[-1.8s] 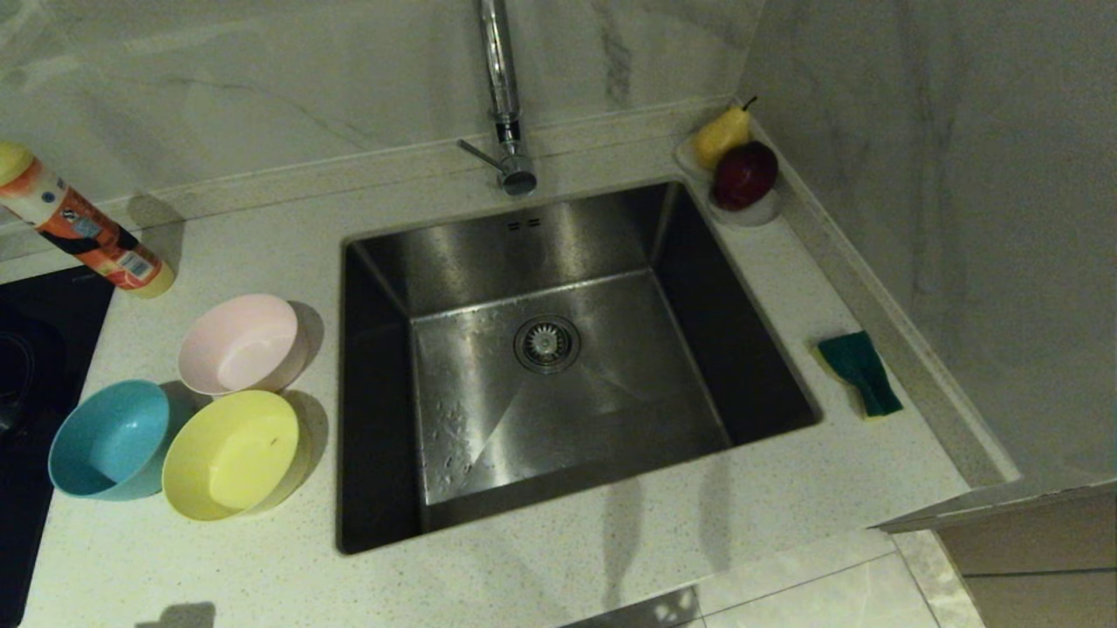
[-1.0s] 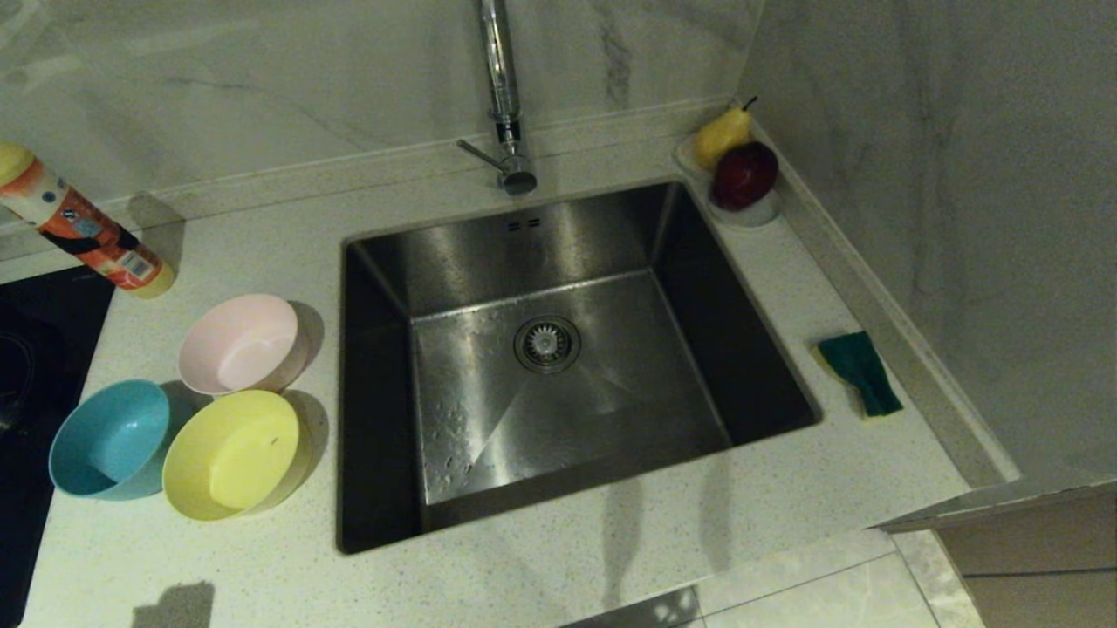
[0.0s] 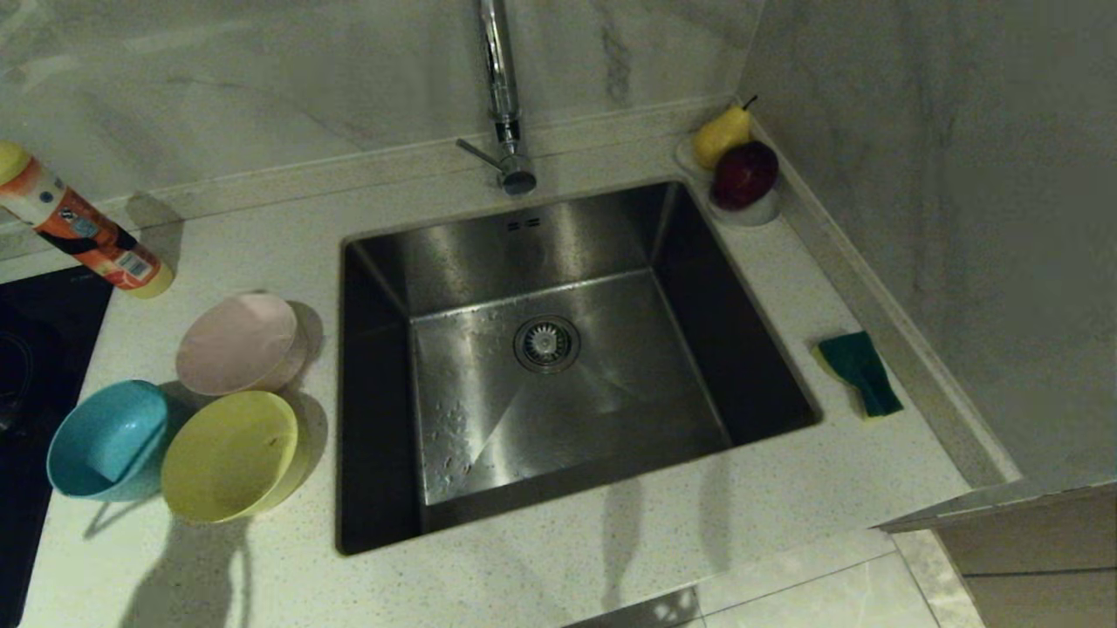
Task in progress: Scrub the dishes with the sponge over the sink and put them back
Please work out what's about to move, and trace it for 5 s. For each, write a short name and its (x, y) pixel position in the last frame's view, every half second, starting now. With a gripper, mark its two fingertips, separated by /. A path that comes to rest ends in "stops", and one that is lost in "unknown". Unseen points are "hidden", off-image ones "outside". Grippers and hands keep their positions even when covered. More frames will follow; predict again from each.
yellow dish soap bottle with orange label: (75, 223) (75, 223) (75, 223) (75, 223) (75, 223) (75, 220) (76, 215) (79, 210) (81, 207) (47, 175) (22, 105)
robot's left gripper: outside (49, 215)/(50, 214) (40, 233)/(105, 203) (3, 247)/(91, 201) (23, 247)/(115, 199) (37, 231)/(130, 187) (51, 231)/(142, 189) (44, 229)/(136, 187) (65, 224)/(110, 204) (49, 212)/(94, 192) outside/(0, 63)

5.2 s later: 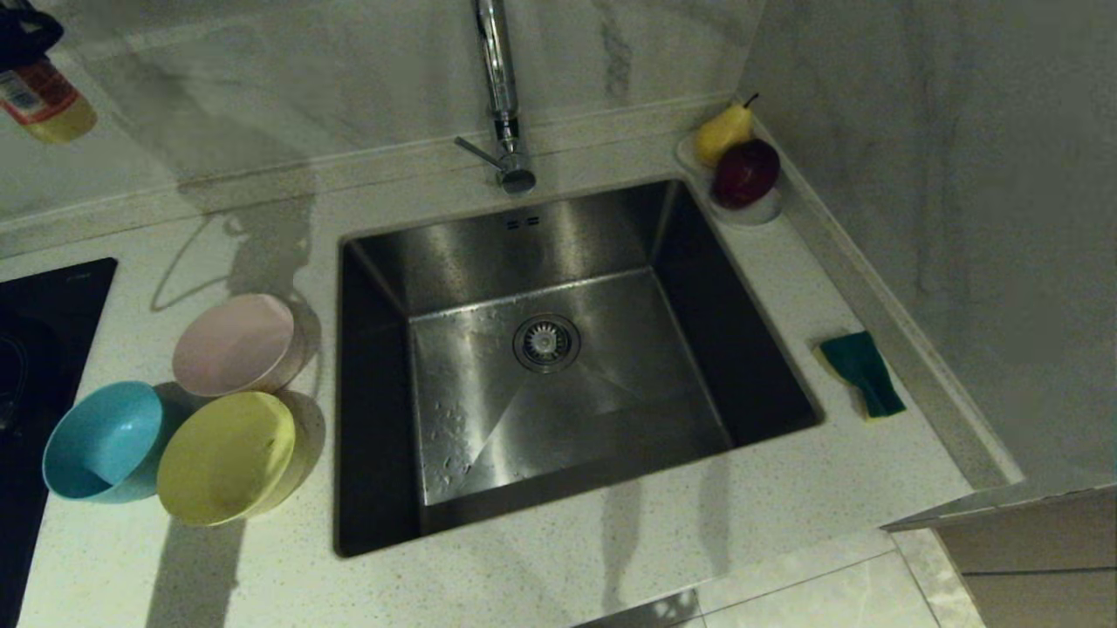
yellow dish soap bottle with orange label: (17, 73) (115, 40) (213, 7) (365, 24) (555, 78) (714, 193) (812, 201) hidden hidden (746, 246) (752, 276)
robot's left gripper: outside/(4, 7) outside outside outside outside/(739, 1) (762, 158)/(839, 227) (748, 184)/(817, 240) (665, 180)/(721, 222) (684, 189)/(731, 231) (716, 217)/(745, 267) (731, 233)/(751, 284)

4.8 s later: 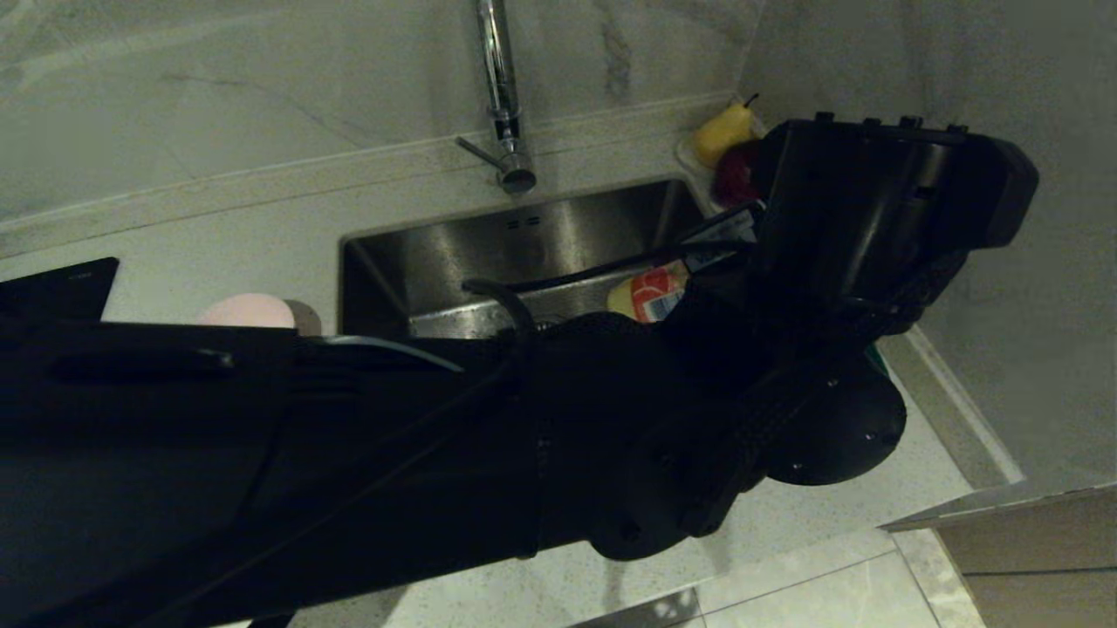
yellow dish soap bottle with orange label: (751, 265) (754, 291) (761, 310) (766, 327) (771, 343) (771, 354) (765, 363) (762, 365) (760, 366) (759, 371) (758, 379)
robot's left gripper: (724, 230)/(747, 281) (740, 245)/(754, 296) (751, 265)/(756, 315) (759, 292)/(753, 339) (768, 306)/(755, 350) (770, 318)/(751, 360) (763, 329)/(742, 368) (737, 328)/(718, 366) (740, 327)/(722, 365) (757, 331)/(737, 368) (757, 340)/(736, 376)

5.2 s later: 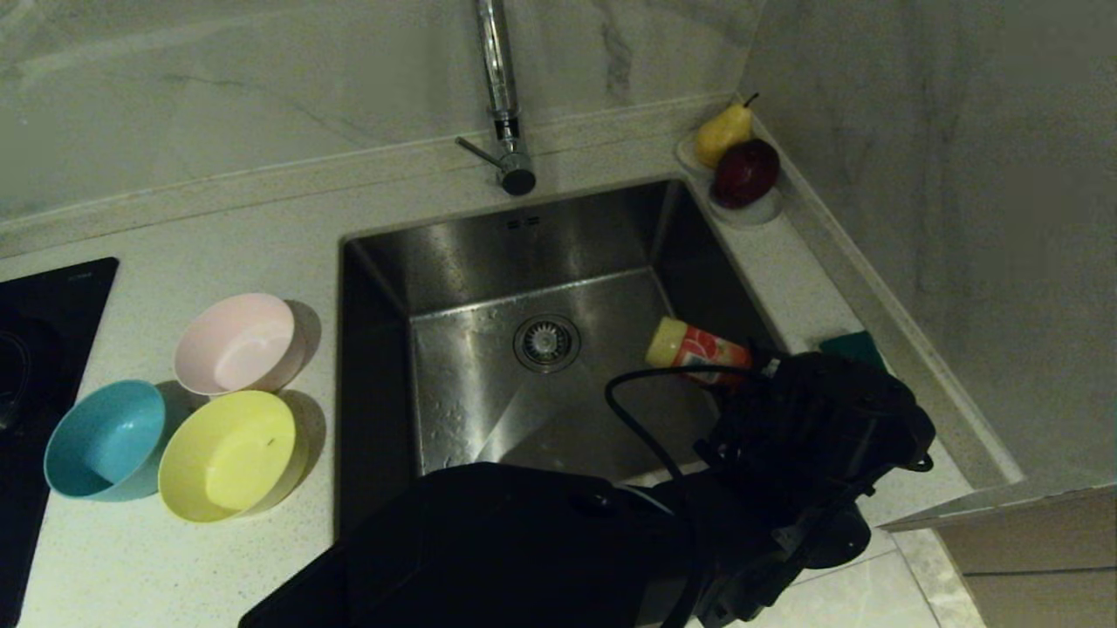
yellow dish soap bottle with orange label: (757, 382) (740, 351) (729, 340) (730, 340) (739, 339) (753, 287) (775, 139) hidden hidden hidden hidden
robot's left gripper: (757, 342)/(736, 377) (741, 311)/(725, 348) (722, 309)/(708, 344) (723, 313)/(709, 348) (719, 305)/(710, 340) (709, 270)/(725, 304) (711, 153)/(752, 187) (661, 19)/(724, 50) outside outside outside

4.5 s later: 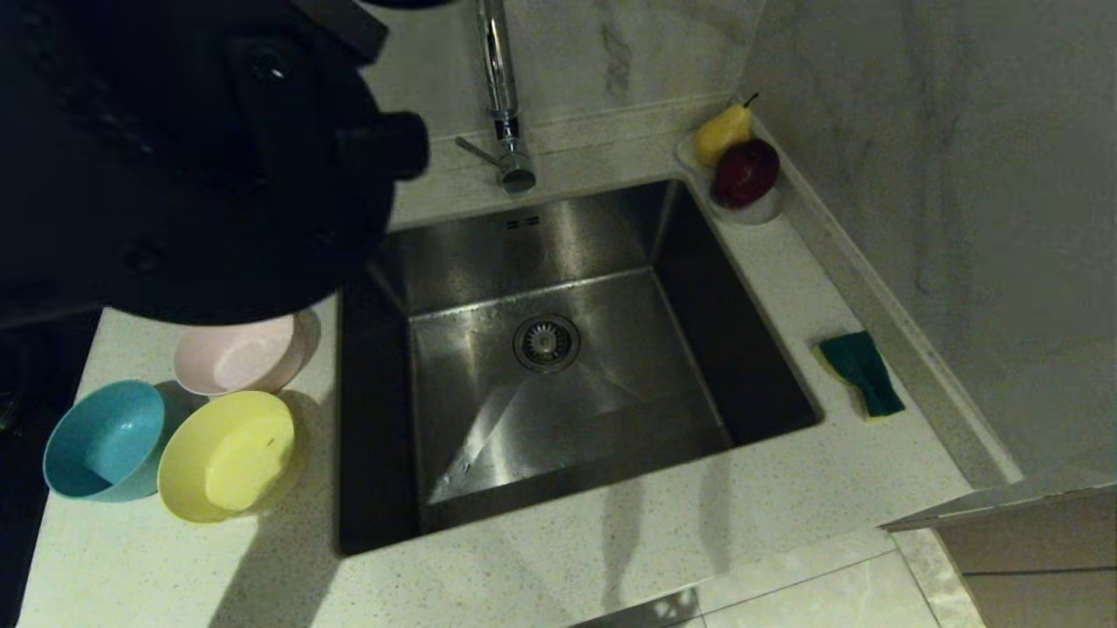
yellow dish soap bottle with orange label: hidden hidden hidden (71, 31) (47, 102) (73, 150) (90, 174) (98, 184) (99, 189) stops
robot's left gripper: outside outside outside outside (15, 100)/(69, 79) (56, 174)/(101, 151) (89, 212)/(129, 189) (90, 208)/(128, 184) (85, 219)/(132, 190) (43, 195)/(117, 149) outside/(11, 40)

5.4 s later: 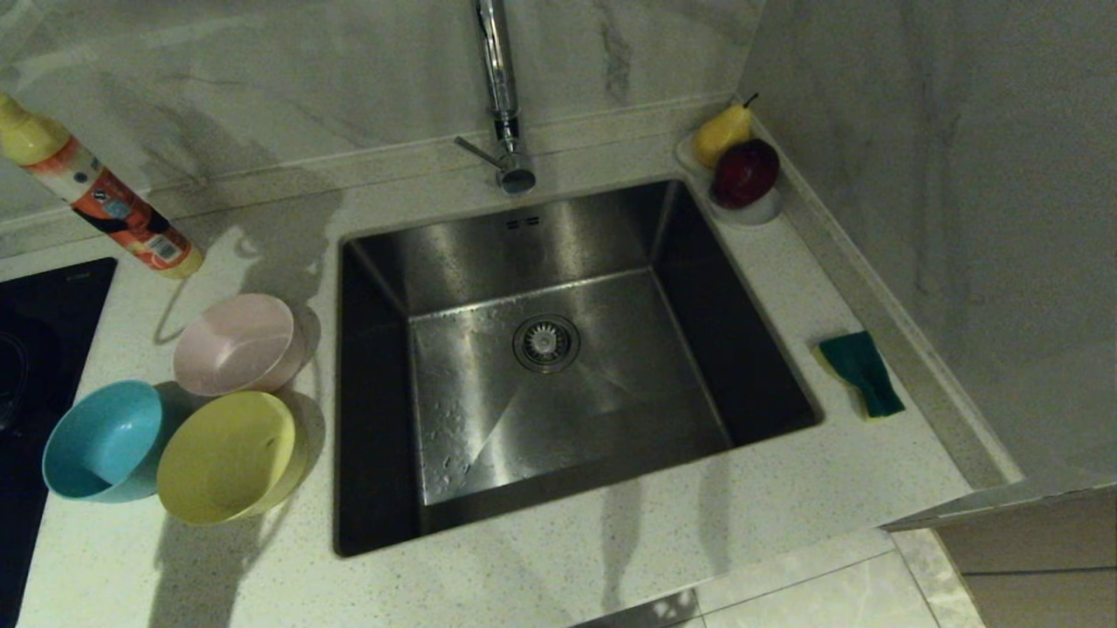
robot's left gripper: outside outside outside outside outside outside outside outside outside (267, 82)/(268, 81) (358, 108)/(358, 107)

